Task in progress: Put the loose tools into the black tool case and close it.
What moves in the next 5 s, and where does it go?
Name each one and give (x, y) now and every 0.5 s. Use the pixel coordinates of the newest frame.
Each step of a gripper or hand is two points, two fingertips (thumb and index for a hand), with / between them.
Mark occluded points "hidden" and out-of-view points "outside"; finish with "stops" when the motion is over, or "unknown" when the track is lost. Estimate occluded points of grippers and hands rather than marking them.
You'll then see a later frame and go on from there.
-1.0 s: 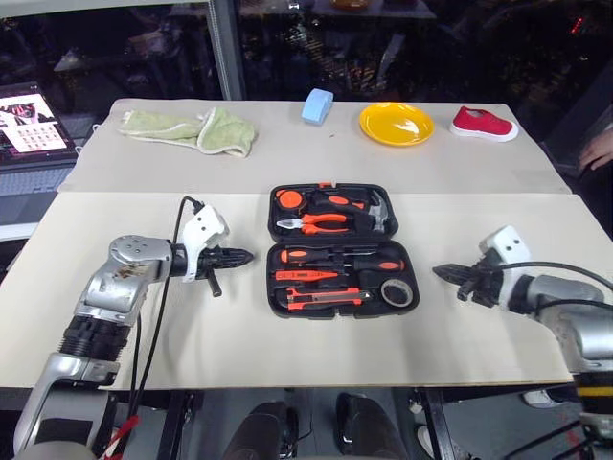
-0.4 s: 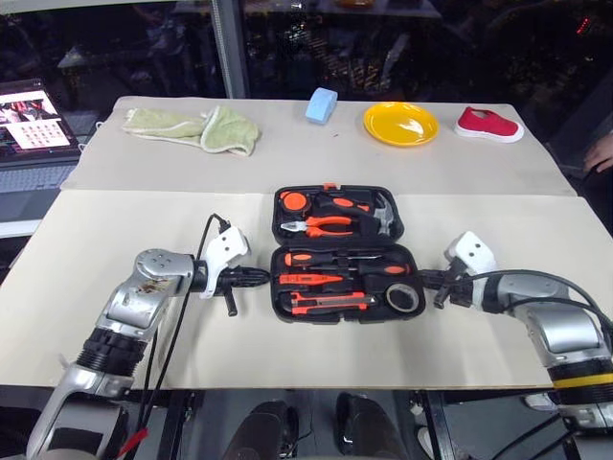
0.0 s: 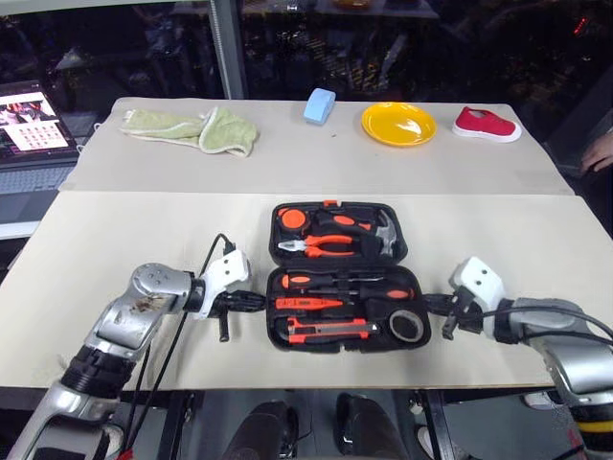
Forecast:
black tool case: (346, 277) (343, 297) (345, 296) (345, 296) (344, 294) (344, 292) (352, 275) (358, 262) (354, 275) (351, 288) (348, 299)
left gripper: (267, 304)/(266, 300) (260, 322)/(258, 318) (259, 267)/(244, 252) (283, 265)/(272, 259) (278, 261)/(271, 256) (272, 256)/(269, 253) (279, 245)/(277, 241) (285, 237)/(284, 232) (268, 240)/(257, 226) (250, 244)/(230, 221) (244, 245)/(219, 216)
right gripper: (418, 303)/(419, 299) (421, 325)/(423, 321) (432, 261)/(450, 246) (393, 265)/(407, 257) (394, 262)/(405, 256) (398, 258)/(404, 255) (410, 245)/(413, 242) (419, 237)/(420, 233) (429, 289)/(434, 273) (439, 341)/(449, 312) (437, 389)/(448, 357)

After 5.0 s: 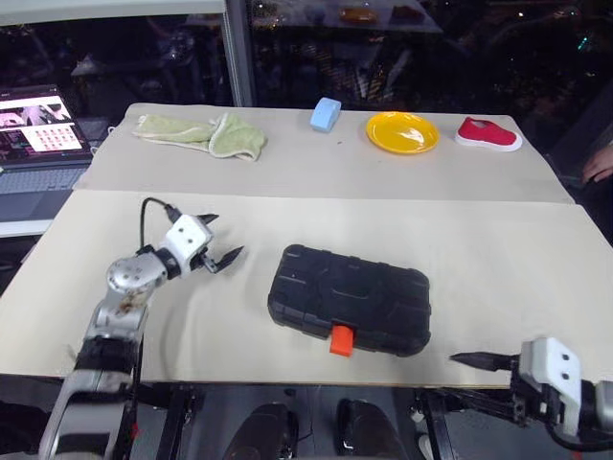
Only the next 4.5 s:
left gripper: (244, 245)/(219, 216) (267, 268)/(256, 251) (290, 290)/(292, 287) (308, 292)/(310, 288) (330, 292)/(332, 288) (343, 293)/(345, 289) (346, 295)/(348, 291) (352, 300)/(355, 296) (349, 292)/(351, 288) (345, 284)/(347, 280)
right gripper: (437, 389)/(448, 357) (418, 355)/(425, 337) (399, 321)/(401, 317) (402, 330)/(404, 326) (399, 335)/(401, 332) (392, 340)/(394, 337) (384, 336)/(386, 333) (377, 333)/(380, 330) (391, 324)/(394, 322) (404, 316)/(407, 313)
human hand: (595, 181)/(583, 180) (595, 177)/(583, 177) (595, 173)/(583, 173) (599, 177)/(587, 176) (599, 177)/(586, 177) (597, 177)/(584, 177) (588, 175)/(576, 174) stops

